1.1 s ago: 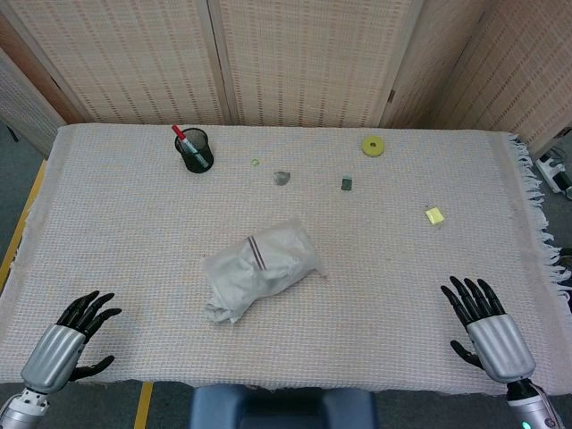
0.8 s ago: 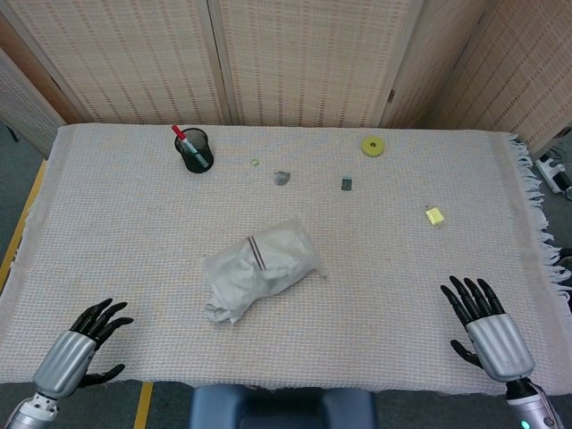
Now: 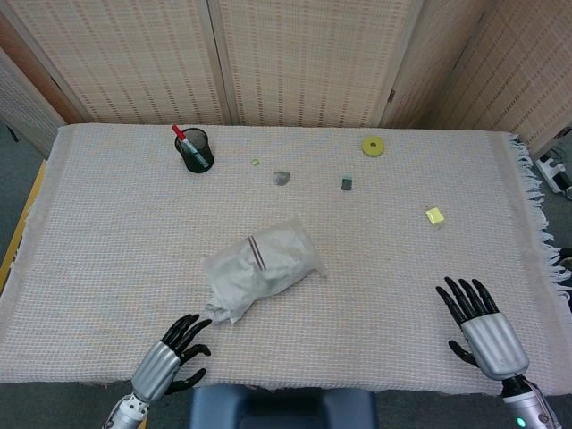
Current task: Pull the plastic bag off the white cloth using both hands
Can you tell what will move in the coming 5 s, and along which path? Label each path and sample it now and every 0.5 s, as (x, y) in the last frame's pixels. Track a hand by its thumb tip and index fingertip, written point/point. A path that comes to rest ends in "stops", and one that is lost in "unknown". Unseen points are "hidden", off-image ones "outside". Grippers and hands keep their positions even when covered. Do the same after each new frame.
translucent plastic bag: (263, 266) (263, 266) (263, 266) (263, 266) (263, 267) (264, 267) (263, 267) (263, 267) (266, 266) (282, 263) (348, 250)
white cloth with dark stripes: (257, 271) (257, 271) (257, 271) (257, 271) (259, 272) (260, 272) (259, 271) (258, 270) (260, 269) (273, 267) (255, 277)
left robot hand: (205, 370)/(210, 354) (214, 333)/(217, 316) (221, 324)/(223, 310) (224, 321)/(224, 313) (226, 325)/(225, 318) (228, 326)/(226, 319) (222, 319)/(221, 312) (220, 315)/(220, 308) (215, 310)/(214, 304) (198, 296)/(197, 290) (163, 282)/(162, 275)
right robot hand: (449, 341)/(436, 287) (448, 345)/(433, 290) (449, 345)/(433, 290) (449, 345)/(433, 290) (436, 337)/(422, 291) (389, 306)/(384, 289) (336, 282)/(333, 271) (323, 273)/(321, 261) (320, 268)/(320, 261) (340, 261)/(341, 255) (406, 242)/(408, 236)

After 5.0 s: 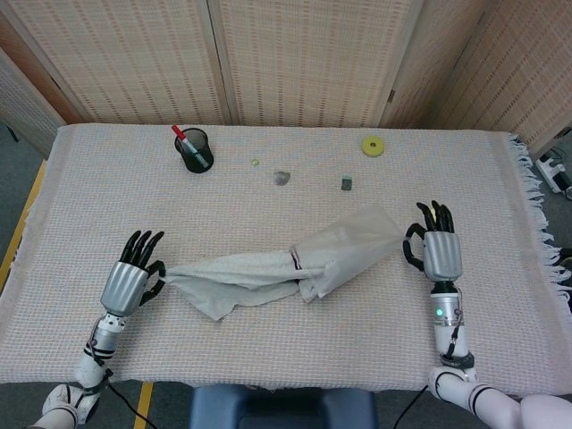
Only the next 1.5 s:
translucent plastic bag: (348, 250) (379, 247) (385, 251) (385, 253)
white cloth with dark stripes: (255, 277) (241, 280) (234, 279) (234, 279)
left robot hand: (163, 282)/(162, 275) (137, 275)/(139, 265) (131, 294)/(136, 259) (131, 327)/(135, 266)
right robot hand: (406, 242)/(408, 236) (440, 244)/(441, 232) (451, 275)/(449, 240) (457, 312)/(455, 256)

